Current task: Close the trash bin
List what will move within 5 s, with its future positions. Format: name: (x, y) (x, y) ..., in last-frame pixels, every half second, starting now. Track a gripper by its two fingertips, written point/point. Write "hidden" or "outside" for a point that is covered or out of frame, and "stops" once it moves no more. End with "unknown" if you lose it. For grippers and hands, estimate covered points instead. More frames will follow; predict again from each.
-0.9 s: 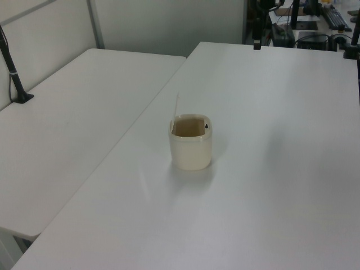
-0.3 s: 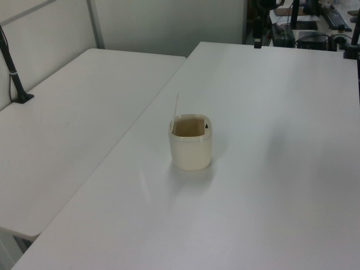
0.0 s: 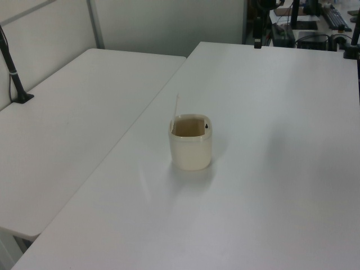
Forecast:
cream trash bin lid: (175, 113) (175, 113) (175, 113) (175, 113) (175, 113) (175, 113) (177, 114) (188, 122) (190, 125) stops
gripper: (262, 35)/(258, 48) (261, 43)/(259, 48) (256, 47)/(256, 47) (221, 62)/(221, 62) (184, 77)/(184, 77) (168, 96)/(168, 96) (172, 98)/(172, 99) (196, 112)/(196, 112) (202, 121)/(202, 121) (206, 107)/(206, 107) (242, 54)/(242, 54)

